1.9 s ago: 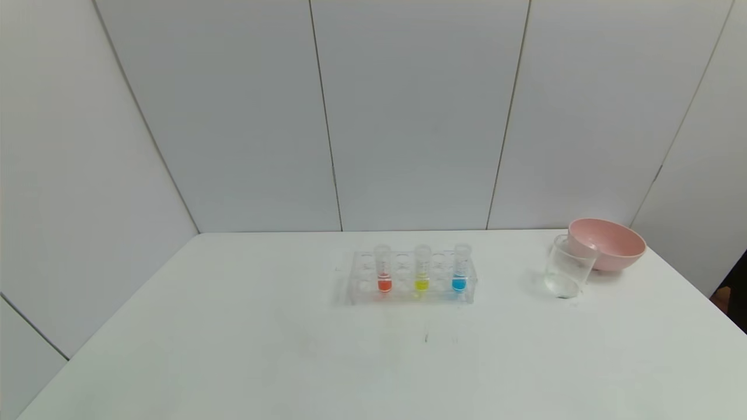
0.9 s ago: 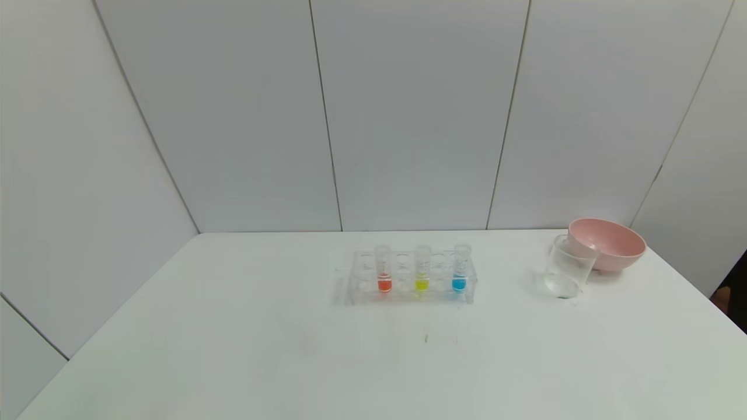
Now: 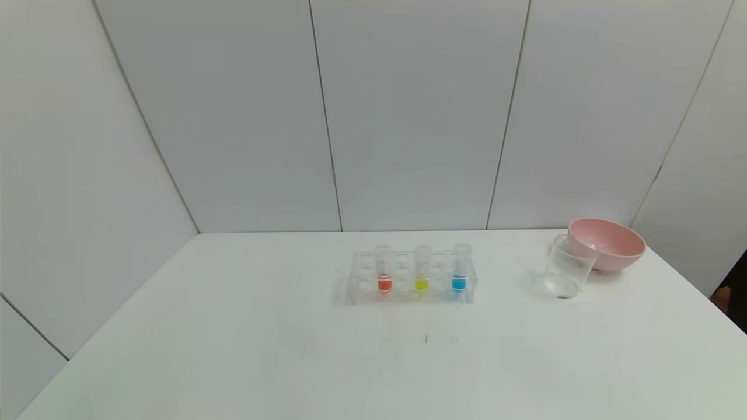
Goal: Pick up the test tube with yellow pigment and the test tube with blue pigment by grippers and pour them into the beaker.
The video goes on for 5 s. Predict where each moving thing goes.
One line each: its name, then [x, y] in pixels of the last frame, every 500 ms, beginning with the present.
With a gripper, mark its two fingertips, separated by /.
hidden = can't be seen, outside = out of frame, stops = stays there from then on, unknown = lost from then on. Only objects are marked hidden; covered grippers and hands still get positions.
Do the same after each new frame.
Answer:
robot's right gripper: outside outside [643, 303]/[709, 286] [544, 320]/[617, 308] [457, 328]/[528, 316] [419, 345]/[485, 330] [404, 311]/[466, 301] [403, 269]/[459, 267] [396, 262]/[449, 261] [393, 261]/[444, 260] [406, 257]/[436, 256]

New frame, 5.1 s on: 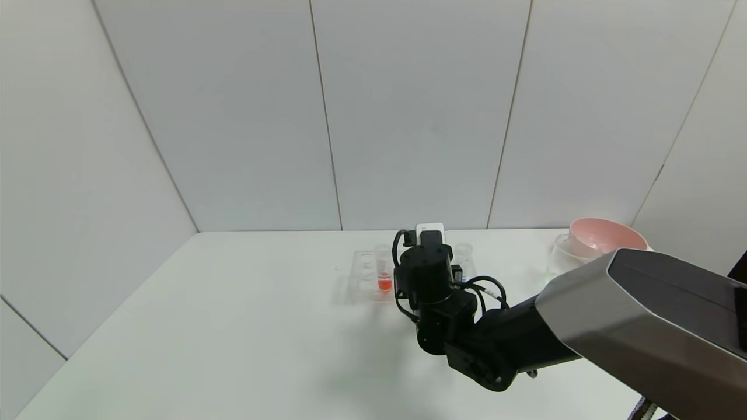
test tube with yellow pigment: hidden hidden hidden hidden hidden [451, 242] [574, 238] [616, 222] [657, 205] [644, 226] [630, 225]
robot's right gripper: [408, 257]/[435, 256] [416, 258]/[429, 258] [418, 251]/[432, 251] [418, 226]/[432, 226] [418, 221]/[433, 220] [433, 230]/[448, 225] [571, 224]/[579, 218] [644, 189]/[651, 183] [650, 195]/[655, 187] [628, 220]/[631, 211] [615, 220]/[618, 210]

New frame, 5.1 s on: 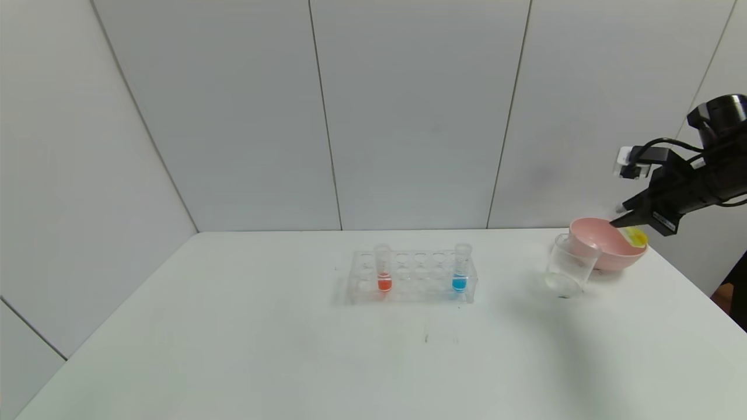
test tube with yellow pigment: [628, 225] [635, 223] [633, 228] [632, 233] [631, 233] [632, 232] [631, 230] [630, 229] [625, 228] [616, 223] [603, 213]
robot's right gripper: [613, 220]/[616, 210] [617, 220]/[620, 209] [624, 231]/[625, 219] [620, 233]/[621, 221] [618, 236]/[618, 223] [616, 234]/[615, 221] [612, 234]/[611, 222] [611, 234]/[609, 221] [609, 233]/[607, 220] [602, 228]/[601, 215] [586, 203]/[591, 194]

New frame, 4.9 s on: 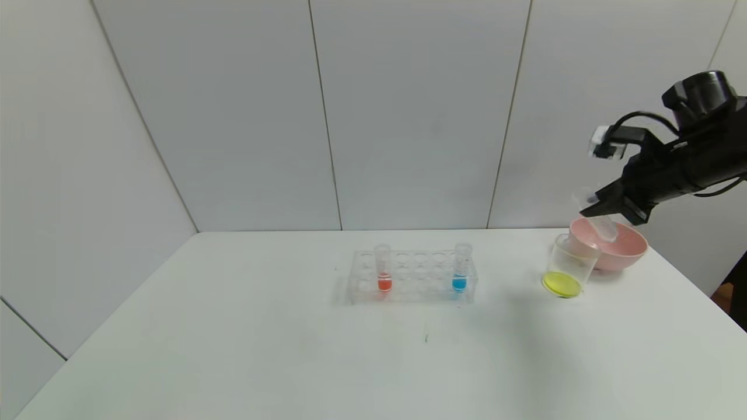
test tube with yellow pigment: [595, 216] [653, 196] [698, 190] [710, 228] [657, 203] [617, 198] [613, 240] [619, 245] stops
robot's right gripper: [585, 209]/[589, 199] [651, 181]/[657, 175] [710, 175]/[720, 172] [717, 216]/[728, 214] [658, 189]/[668, 188] [617, 185]/[627, 185] [608, 192]/[628, 191] [606, 194]/[636, 192] [604, 231]/[642, 228] [545, 259]/[598, 255] [474, 267]/[531, 266]

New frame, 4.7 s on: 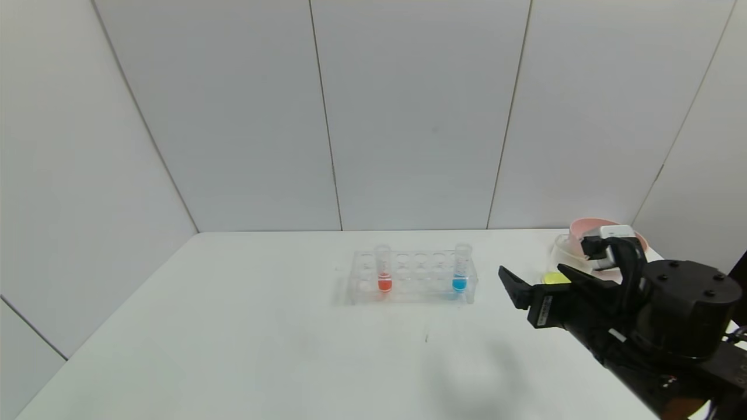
test tube with blue pigment: [461, 271] [461, 271] [461, 271] [461, 271] [461, 271] [462, 265] [465, 254] [468, 242] [510, 245] [572, 255] [648, 241]
robot's right gripper: [507, 267]/[564, 265] [462, 279]/[517, 276] [450, 271]/[503, 268] [438, 261]/[488, 259] [443, 255]/[478, 254] [453, 255]/[466, 255] [457, 239]/[471, 238] [461, 217]/[476, 216] [468, 227]/[481, 223] [573, 237]/[579, 232] [649, 226]/[654, 220]

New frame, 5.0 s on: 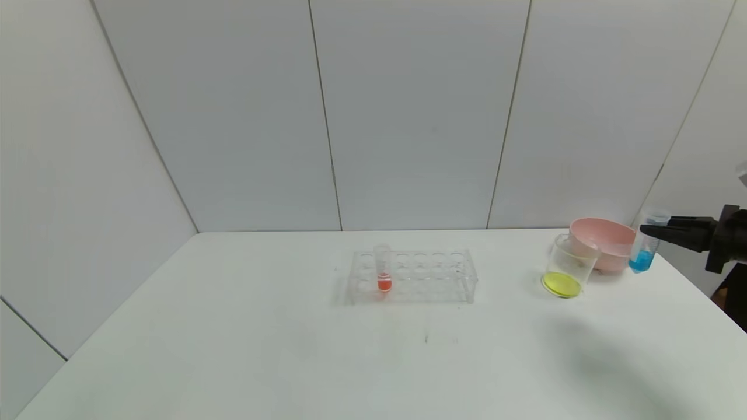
test tube with blue pigment: [648, 241] [663, 233] [648, 233] [628, 233] [621, 232] [623, 236] [624, 240] [623, 240] [620, 241] [623, 240] [628, 235]
robot's right gripper: [649, 226]/[654, 220] [658, 220]/[662, 212] [633, 220]/[637, 212] [613, 226]/[617, 217] [604, 224]/[608, 215] [604, 231]/[607, 221] [604, 238]/[606, 226] [600, 239]/[602, 227] [599, 243]/[600, 231] [600, 242]/[600, 230] [606, 239]/[606, 227]

